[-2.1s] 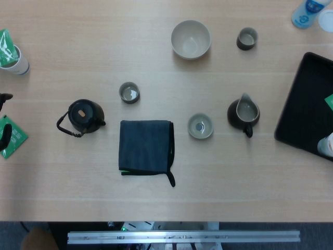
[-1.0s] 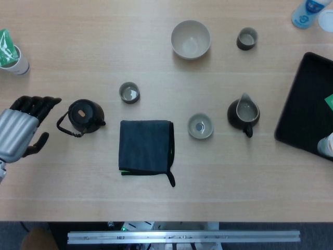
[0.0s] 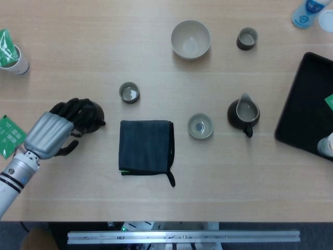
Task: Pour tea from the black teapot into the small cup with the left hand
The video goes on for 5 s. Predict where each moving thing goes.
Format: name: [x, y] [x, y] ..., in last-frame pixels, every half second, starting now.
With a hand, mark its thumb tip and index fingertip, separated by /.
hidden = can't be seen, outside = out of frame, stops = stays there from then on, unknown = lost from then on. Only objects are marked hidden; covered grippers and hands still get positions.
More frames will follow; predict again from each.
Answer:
five-fingered robot left hand: [76, 142]/[91, 103] [80, 133]/[95, 98] [86, 123]/[105, 84] [91, 116]/[106, 86] [94, 111]/[105, 91] [97, 106]/[107, 86] [104, 103]/[103, 85] [109, 99]/[99, 89] [108, 98]/[95, 92] [109, 100]/[94, 96] [109, 104]/[94, 100]

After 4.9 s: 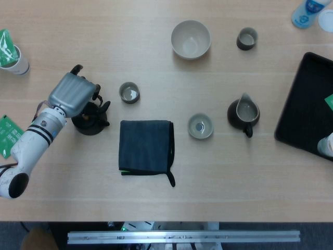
black teapot: [89, 117] [90, 118] [89, 123] [88, 123] [87, 126] [87, 126] [86, 123] [85, 118] [85, 109] [85, 103] [96, 97]
five-fingered robot left hand: [109, 102]/[94, 99] [110, 110]/[96, 106] [112, 116]/[98, 111] [114, 116]/[99, 112] [112, 119]/[96, 115] [109, 121]/[93, 117] [107, 120]/[90, 114] [105, 115]/[89, 110] [103, 106]/[88, 101] [101, 96]/[89, 94] [109, 88]/[98, 86]

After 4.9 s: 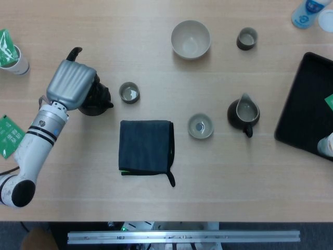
black teapot: [94, 97] [102, 93] [105, 87] [103, 81] [104, 80] [101, 76] [102, 74] [101, 72] [101, 71] [102, 74] [101, 78]
five-fingered robot left hand: [107, 89]/[96, 87] [117, 84]/[105, 84] [124, 77]/[112, 80] [125, 71]/[113, 75] [126, 70]/[114, 74] [126, 69]/[115, 74] [128, 69]/[117, 74] [128, 69]/[117, 75] [128, 69]/[117, 75] [127, 68]/[116, 73] [119, 67]/[111, 69]

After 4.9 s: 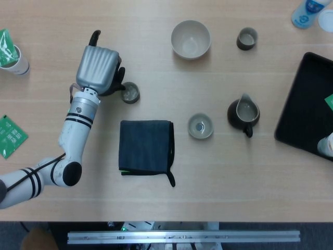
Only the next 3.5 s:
black teapot: [104, 78] [92, 79] [72, 94] [67, 104] [68, 107] stops
five-fingered robot left hand: [123, 68]/[115, 70] [103, 65]/[94, 66] [82, 81]/[73, 83] [75, 92]/[66, 93] [76, 96]/[70, 96] [79, 89]/[74, 83] [59, 106]/[59, 85] [40, 115]/[41, 95]

